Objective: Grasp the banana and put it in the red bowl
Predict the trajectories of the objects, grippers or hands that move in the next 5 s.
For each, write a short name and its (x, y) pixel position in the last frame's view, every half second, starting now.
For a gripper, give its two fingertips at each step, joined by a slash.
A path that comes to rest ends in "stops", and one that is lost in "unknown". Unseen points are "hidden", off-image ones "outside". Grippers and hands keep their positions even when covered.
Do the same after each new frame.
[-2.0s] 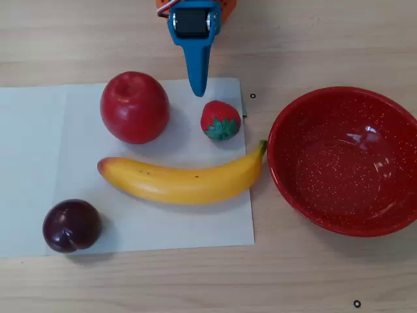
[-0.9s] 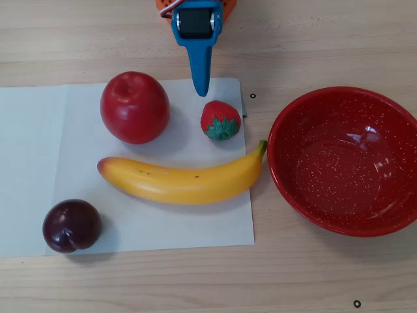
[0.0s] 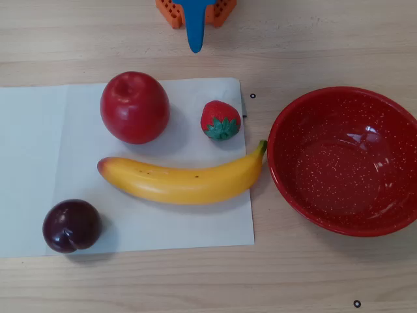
yellow banana: (184, 181) (184, 181) (184, 181) (184, 181) (184, 181) (184, 181) (184, 181) (184, 178) (184, 165) (180, 146) (169, 121)
blue robot gripper: (195, 52)/(195, 49) (189, 44)/(189, 42) (183, 105)/(183, 94) (188, 190)/(188, 158) (200, 227)/(198, 163) (204, 243)/(200, 163) (204, 246)/(200, 162) (202, 223)/(199, 160) (200, 198)/(198, 152) (191, 178)/(190, 134) (181, 155)/(181, 113)

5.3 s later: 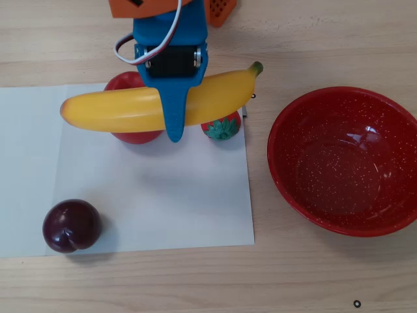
yellow banana: (162, 106) (233, 111) (304, 116) (335, 136) (339, 166) (344, 164) (347, 160) (345, 162) (344, 163) (346, 158) (344, 164)
blue robot gripper: (175, 141)/(175, 100) (257, 137)/(243, 98) (339, 134)/(312, 96) (373, 141)/(336, 105) (374, 156)/(330, 121) (324, 104)/(320, 101) (276, 49)/(274, 46) (248, 63)/(247, 60) (220, 78)/(219, 74) (199, 100)/(199, 95) (201, 100)/(201, 95)

